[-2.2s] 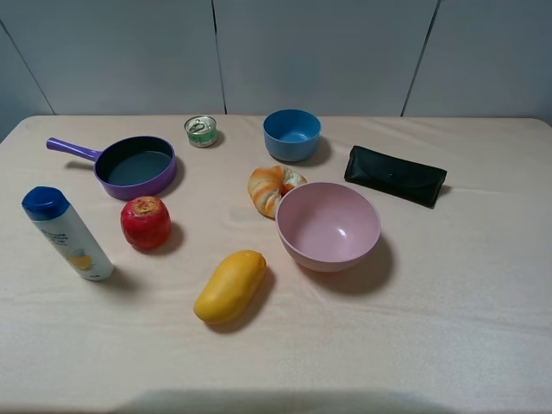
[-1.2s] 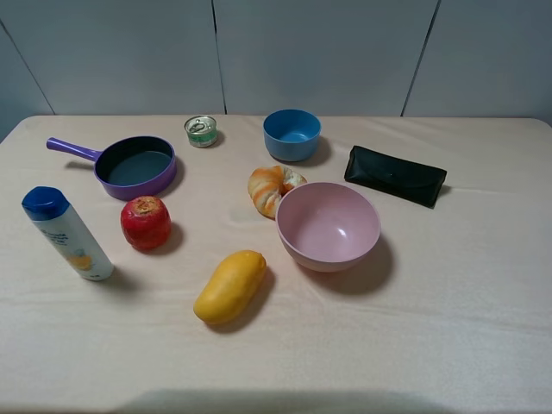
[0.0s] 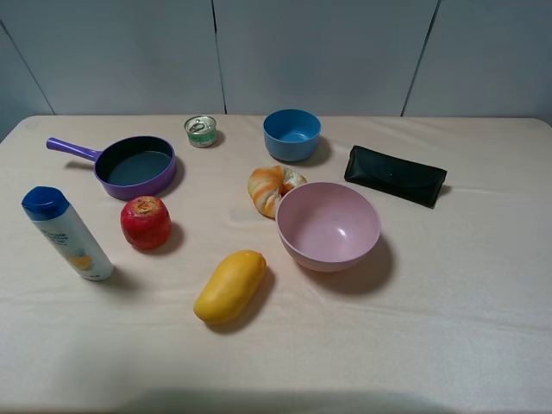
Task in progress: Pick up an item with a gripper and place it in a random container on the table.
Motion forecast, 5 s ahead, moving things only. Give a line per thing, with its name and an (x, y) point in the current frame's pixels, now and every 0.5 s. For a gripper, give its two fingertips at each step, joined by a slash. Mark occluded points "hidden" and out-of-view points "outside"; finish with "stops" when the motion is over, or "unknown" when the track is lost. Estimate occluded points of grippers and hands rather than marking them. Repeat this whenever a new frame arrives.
white shampoo bottle with blue cap: (68, 234) (68, 234) (68, 234) (68, 234) (68, 234) (68, 234) (68, 234) (66, 237) (63, 240) (57, 241) (45, 232)
black robot gripper: outside outside (28, 185)/(0, 161) (40, 229)/(26, 196) (55, 242)/(39, 208) (69, 251)/(49, 216) (81, 256)/(57, 223) (79, 252)/(63, 230) (75, 250)/(62, 233) (69, 249)/(57, 233) (57, 237)/(45, 223)

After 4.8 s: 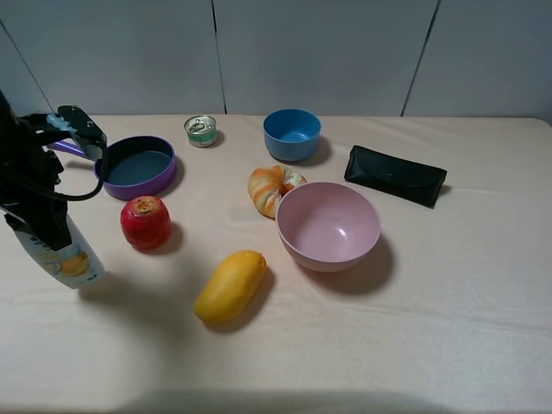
white shampoo bottle with blue cap: (50, 239) (36, 216) (49, 159) (66, 123) (88, 108) (97, 124) (110, 131) (119, 135) (124, 135) stops
black robot gripper: (63, 246)/(50, 231) (47, 215)/(34, 205) (63, 152)/(47, 147) (78, 113)/(62, 110) (100, 100)/(83, 97) (107, 117)/(92, 113) (120, 124)/(104, 121) (128, 129)/(112, 126) (137, 130)/(100, 118) (139, 118)/(87, 102) (122, 87)/(63, 70)

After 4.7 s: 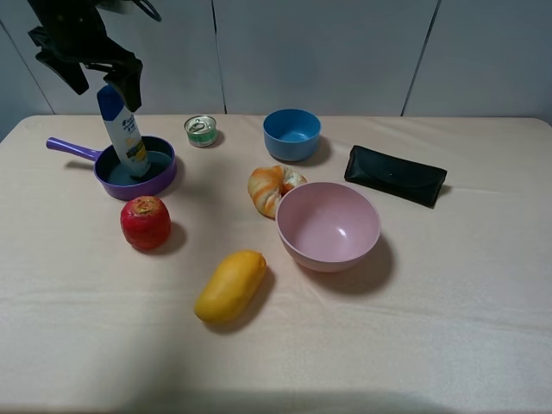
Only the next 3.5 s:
black robot gripper: (135, 110)/(82, 93) (112, 69)/(47, 52) (71, 71)/(12, 52) outside outside outside outside outside

